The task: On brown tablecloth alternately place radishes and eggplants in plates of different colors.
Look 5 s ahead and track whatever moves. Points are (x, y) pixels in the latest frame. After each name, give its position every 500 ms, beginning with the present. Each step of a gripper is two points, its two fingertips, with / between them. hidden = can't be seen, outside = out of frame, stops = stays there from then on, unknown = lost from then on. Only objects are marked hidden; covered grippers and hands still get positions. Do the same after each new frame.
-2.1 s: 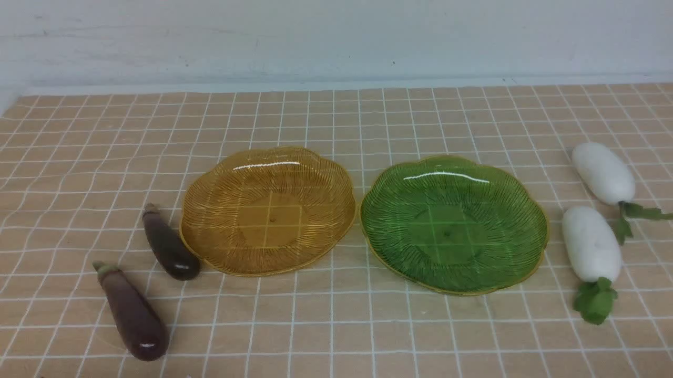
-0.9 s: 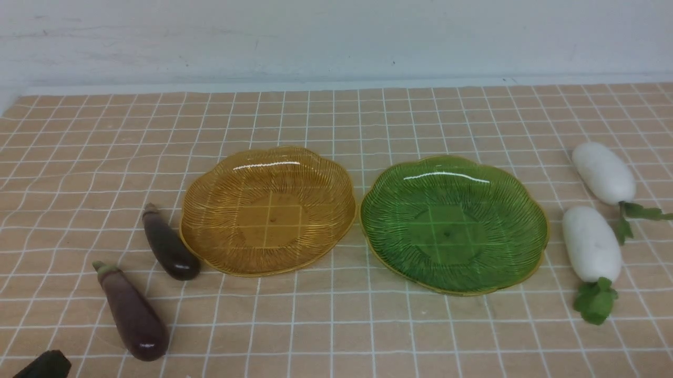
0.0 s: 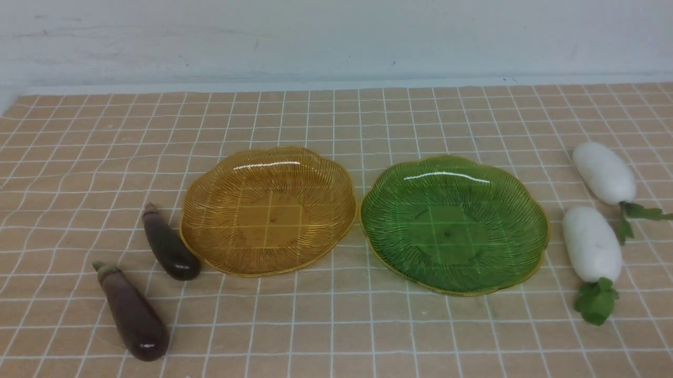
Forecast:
purple eggplant: (133, 312) (133, 312) (133, 312) (131, 315) (123, 290) (155, 234) (254, 209) (279, 210) (272, 213) (287, 216) (288, 216)
dark purple eggplant: (169, 245) (169, 245) (169, 245) (169, 245) (169, 245) (169, 245) (169, 245) (169, 245) (169, 245) (180, 226) (209, 178)
robot's left gripper: outside (145, 260)/(145, 260) (143, 291)/(144, 291) (95, 307)/(139, 294) (100, 325)/(130, 317) (186, 183)/(208, 175) (222, 190)/(261, 172) (133, 199)/(135, 197) (140, 232)/(175, 214) (141, 228)/(157, 222) (239, 153)/(253, 148)
robot's right gripper: outside outside outside outside (672, 228)/(672, 228) (671, 228)/(671, 228) (671, 229)/(671, 229) (671, 236)/(671, 236) stops

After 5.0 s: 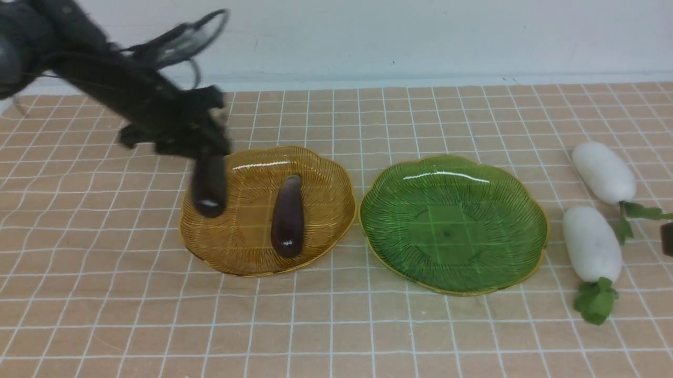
dark purple eggplant: (209, 178) (243, 206) (245, 220) stops
white radish with green leaves: (592, 257) (592, 257) (592, 257) (592, 258) (567, 245) (501, 211) (446, 233) stops
white radish with green leaves: (610, 182) (610, 182) (610, 182) (610, 182) (610, 182) (610, 182) (610, 182) (610, 182) (610, 182) (613, 160) (572, 159)
robot's left gripper: (239, 153)/(253, 148) (229, 180)/(262, 179) (226, 146)/(228, 146) (189, 104)/(189, 104) (189, 105)/(189, 105) (189, 105)/(189, 105) (189, 105)/(189, 105) (189, 105)/(189, 105) (192, 142)/(192, 142) stops
robot's right gripper: (670, 241)/(670, 241) outside (660, 227)/outside (579, 223)/(637, 229) (564, 252)/(605, 256) (516, 167)/(555, 176) (417, 204)/(462, 208) (596, 135)/(633, 129) (587, 156)/(636, 159) (578, 177)/(615, 179) (519, 148)/(557, 154)

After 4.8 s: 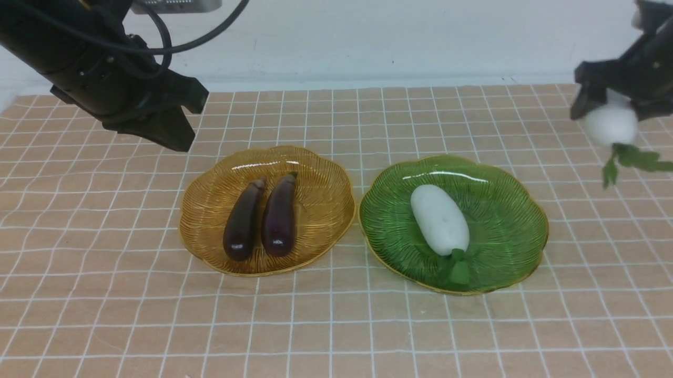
white radish with green leaves: (615, 127) (507, 206) (489, 225) stops
robot's left gripper: (192, 143)/(192, 143) (193, 143)/(193, 143) (178, 105)/(178, 105) (5, 114)/(5, 114) outside (4, 355)/(4, 355) outside outside stops
robot's right gripper: (582, 132)/(621, 137) (470, 208)/(506, 207) (497, 127)/(543, 126) outside outside outside outside outside outside outside outside

